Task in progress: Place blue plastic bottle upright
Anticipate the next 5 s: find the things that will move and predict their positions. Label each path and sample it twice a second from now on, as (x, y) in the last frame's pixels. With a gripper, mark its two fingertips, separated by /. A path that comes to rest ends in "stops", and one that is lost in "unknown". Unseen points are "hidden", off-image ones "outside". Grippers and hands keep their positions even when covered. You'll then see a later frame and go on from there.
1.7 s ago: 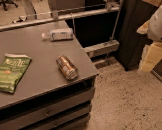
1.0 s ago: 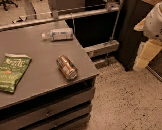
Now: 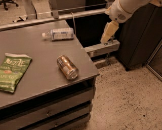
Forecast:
clear plastic bottle with blue label: (58, 35) (58, 35) (58, 35) (58, 35) (58, 35) (58, 35) (58, 35) (58, 35) (58, 35) (59, 34) (61, 29)
robot gripper: (103, 42)/(105, 12) (90, 37)/(94, 10) (78, 33)/(82, 8) (66, 31)/(71, 9) (59, 34)/(63, 12) (55, 37)/(58, 16) (54, 41)/(55, 19) (54, 43)/(54, 22) (54, 43)/(54, 27) (54, 41)/(55, 30) (55, 33)/(55, 24)

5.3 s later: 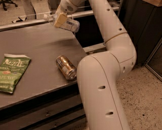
clear plastic bottle with blue label: (63, 23) (58, 18) (54, 13) (55, 16) (56, 18) (57, 22) (58, 26) (58, 27) (59, 27) stops
robot gripper: (55, 26)/(56, 18) (50, 17)/(52, 10) (45, 8)/(47, 3) (48, 13)/(50, 6) (50, 17)/(52, 10) (52, 21)/(54, 15) (53, 25)/(55, 19) (53, 26)/(56, 20) (54, 26)/(56, 20) (56, 29)/(57, 19) (59, 35)/(59, 16)

